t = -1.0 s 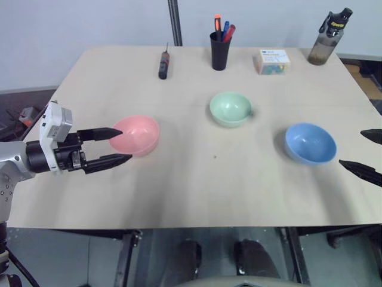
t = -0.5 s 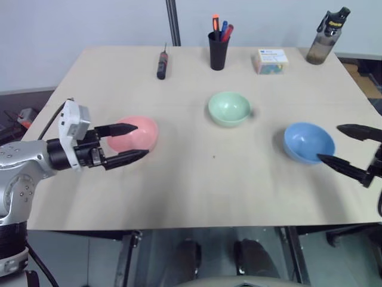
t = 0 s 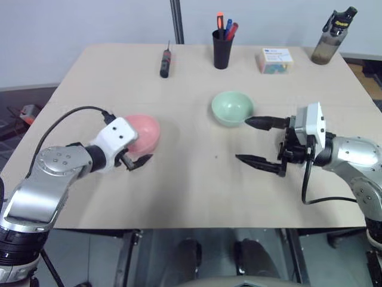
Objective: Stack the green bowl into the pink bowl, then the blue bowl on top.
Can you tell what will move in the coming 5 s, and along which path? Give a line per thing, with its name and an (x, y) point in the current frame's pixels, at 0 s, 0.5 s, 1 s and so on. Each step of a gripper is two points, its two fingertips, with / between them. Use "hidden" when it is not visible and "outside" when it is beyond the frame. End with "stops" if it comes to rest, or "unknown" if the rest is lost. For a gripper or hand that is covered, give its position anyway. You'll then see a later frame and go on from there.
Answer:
pink bowl: (134, 136) (134, 136) (193, 141) (201, 146) stops
green bowl: (230, 109) (230, 109) (230, 109) (230, 109) (230, 109) (232, 109) (215, 99) (192, 138) (196, 140) (201, 141) (202, 142)
blue bowl: hidden hidden (310, 143) (310, 143) (310, 143) (310, 143) (310, 143) (310, 143) (309, 142) (308, 133) (232, 118)
left gripper: (135, 141)/(153, 154) (139, 146)/(152, 154) (198, 157)/(201, 161) (210, 147)/(213, 169) (163, 140)/(174, 165) (142, 135)/(159, 161) (144, 133)/(162, 156) (151, 130)/(169, 155) (173, 126)/(184, 157) (177, 126)/(187, 157) (145, 103)/(164, 129)
right gripper: (245, 121)/(235, 155) (249, 120)/(238, 152) (276, 118)/(258, 148) (281, 120)/(261, 149) (242, 109)/(235, 136) (231, 127)/(230, 132) (215, 124)/(214, 130) (202, 133)/(202, 158) (283, 134)/(268, 149) (289, 137)/(281, 142) (220, 130)/(216, 136)

